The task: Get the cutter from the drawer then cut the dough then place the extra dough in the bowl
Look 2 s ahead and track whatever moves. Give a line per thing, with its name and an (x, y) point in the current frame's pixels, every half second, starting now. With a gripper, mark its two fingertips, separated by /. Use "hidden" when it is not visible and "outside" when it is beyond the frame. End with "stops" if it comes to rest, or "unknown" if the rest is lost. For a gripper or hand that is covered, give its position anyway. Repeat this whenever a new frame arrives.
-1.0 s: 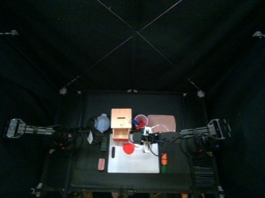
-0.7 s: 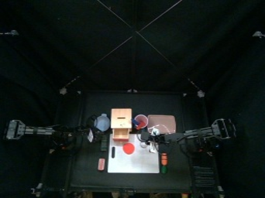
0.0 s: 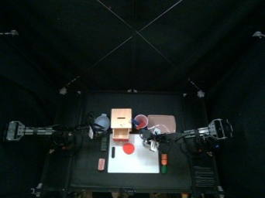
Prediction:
robot's left gripper: (104, 126)/(107, 131) (105, 122)/(108, 126) (109, 113)/(111, 114) (116, 104)/(118, 104) (120, 105)/(123, 105)
robot's right gripper: (145, 145)/(146, 138) (142, 143)/(143, 135) (131, 144)/(131, 141) (120, 145)/(120, 143) (117, 144)/(117, 142)

